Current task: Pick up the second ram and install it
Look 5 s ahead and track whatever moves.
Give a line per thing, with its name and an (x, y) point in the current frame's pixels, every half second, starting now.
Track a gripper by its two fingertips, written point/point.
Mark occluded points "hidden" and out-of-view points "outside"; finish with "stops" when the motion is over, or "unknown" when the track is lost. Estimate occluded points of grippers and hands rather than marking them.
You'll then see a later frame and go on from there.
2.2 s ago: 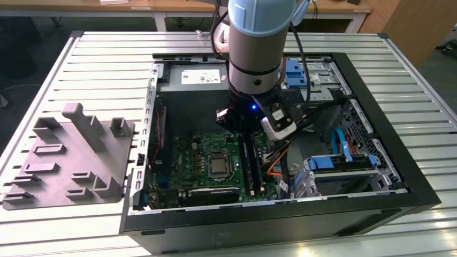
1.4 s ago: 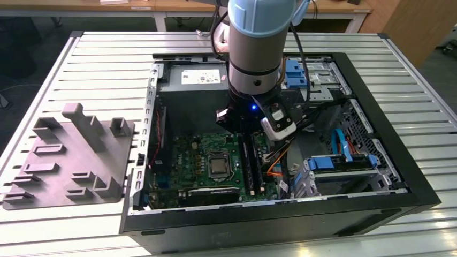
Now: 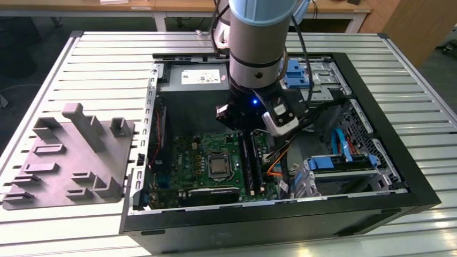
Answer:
gripper: (248, 140)/(248, 140) (249, 139)/(248, 139) (249, 141)/(249, 141) (250, 145)/(250, 145) (251, 150)/(251, 150) (252, 155)/(252, 155) (253, 160)/(252, 160) (253, 162)/(253, 162) (254, 166)/(254, 166) (255, 169)/(255, 169) (255, 171)/(255, 171)

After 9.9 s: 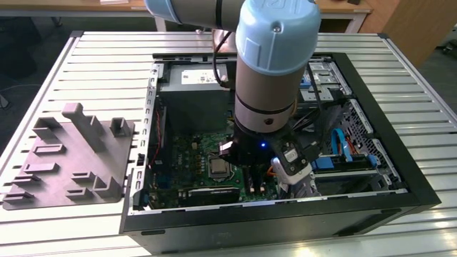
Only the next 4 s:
gripper: (254, 174)/(254, 174) (255, 170)/(255, 170) (255, 167)/(255, 167) (255, 167)/(255, 167) (255, 163)/(254, 163) (253, 157)/(253, 157) (252, 153)/(252, 153) stops

